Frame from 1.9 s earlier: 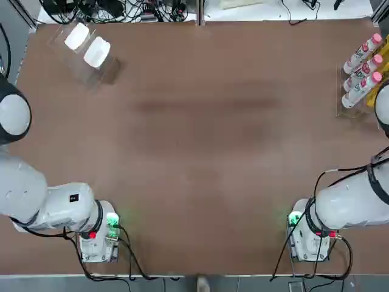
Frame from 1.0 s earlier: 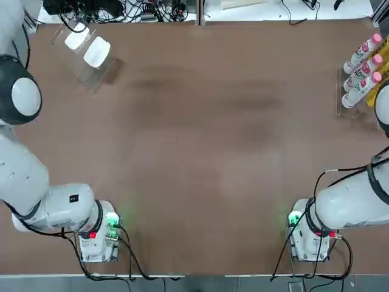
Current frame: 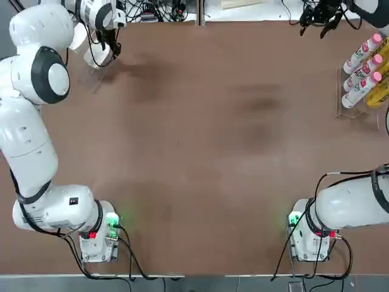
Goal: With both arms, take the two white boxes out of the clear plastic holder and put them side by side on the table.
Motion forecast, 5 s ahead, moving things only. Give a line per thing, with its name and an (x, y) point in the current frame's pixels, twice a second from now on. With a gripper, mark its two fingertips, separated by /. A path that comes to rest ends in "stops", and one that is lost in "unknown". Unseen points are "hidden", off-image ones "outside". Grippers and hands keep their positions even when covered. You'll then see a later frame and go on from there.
larger white box: (97, 52) (97, 52) (98, 50) (117, 51) (154, 61) (192, 88) (210, 104) (215, 106) (219, 107) stops
left gripper: (101, 47)/(115, 57) (97, 49)/(108, 59) (96, 48)/(106, 57) (115, 46)/(127, 54) (152, 52)/(165, 58) (191, 80)/(204, 86) (198, 84)/(214, 88) (186, 65)/(206, 65) (155, 47)/(177, 44) (105, 38)/(126, 43) (81, 33)/(100, 42)
right gripper: (301, 35)/(321, 38) (298, 36)/(318, 39) (297, 36)/(317, 39) (297, 36)/(317, 39) (297, 36)/(317, 39) (296, 36)/(316, 38) (295, 36)/(315, 38) (293, 35)/(313, 38) (286, 40)/(305, 43) (258, 61)/(275, 66) (236, 77)/(251, 83)

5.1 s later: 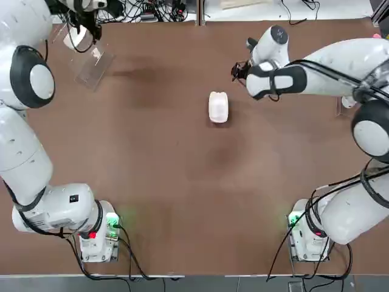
larger white box: (219, 107) (219, 107) (219, 107) (219, 107) (218, 105) (226, 89) (235, 66) (241, 45) (242, 41) (243, 42) (244, 44)
smaller white box: (76, 36) (76, 36) (76, 36) (84, 34) (123, 47) (153, 65) (185, 81) (207, 97) (213, 104) (214, 106) (215, 108)
left gripper: (78, 32)/(95, 42) (75, 37)/(88, 46) (76, 36)/(86, 44) (84, 34)/(95, 42) (121, 41)/(132, 47) (150, 58)/(162, 63) (182, 74)/(194, 78) (203, 91)/(215, 95) (188, 81)/(201, 86) (154, 54)/(170, 59) (121, 26)/(139, 32)
right gripper: (232, 80)/(246, 86) (221, 94)/(233, 104) (217, 99)/(229, 110) (219, 100)/(227, 109) (221, 99)/(227, 109) (230, 81)/(235, 92) (241, 56)/(244, 70) (248, 37)/(249, 53) (248, 34)/(249, 50) (247, 37)/(248, 52) (245, 39)/(247, 54)

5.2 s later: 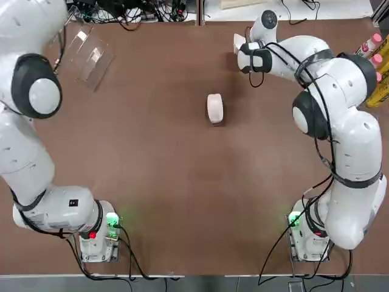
left gripper: (108, 15)/(126, 21) (86, 13)/(105, 18) (80, 14)/(98, 18) (81, 15)/(100, 19) (75, 15)/(94, 19) (70, 11)/(88, 15) (66, 8)/(85, 12) stops
right gripper: (245, 40)/(246, 55) (246, 40)/(247, 55) (247, 42)/(247, 58) (247, 44)/(246, 60) (247, 41)/(247, 62) (242, 43)/(249, 64) (231, 57)/(245, 71) (219, 74)/(237, 81) (216, 91)/(230, 100) (214, 98)/(227, 108) (214, 101)/(225, 110)

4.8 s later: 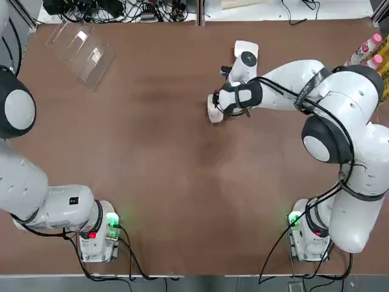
smaller white box: (215, 108) (215, 108) (214, 106) (225, 91) (245, 62) (271, 43) (280, 44) (276, 52) (272, 57) stops
right gripper: (213, 100)/(226, 111) (213, 102)/(223, 110) (214, 98)/(223, 108) (227, 82)/(233, 93) (252, 52)/(252, 67) (278, 36)/(275, 49) (283, 38)/(282, 53) (278, 45)/(277, 60) (274, 49)/(272, 64) (273, 48)/(272, 64) (271, 45)/(273, 63)

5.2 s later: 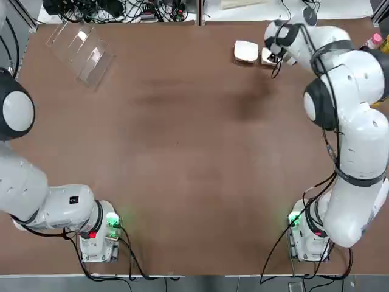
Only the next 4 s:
right gripper: (270, 44)/(273, 62) (278, 26)/(281, 46) (276, 27)/(284, 44) (275, 28)/(287, 41) (277, 27)/(293, 37) (287, 19)/(304, 26) (298, 8)/(318, 12) outside outside

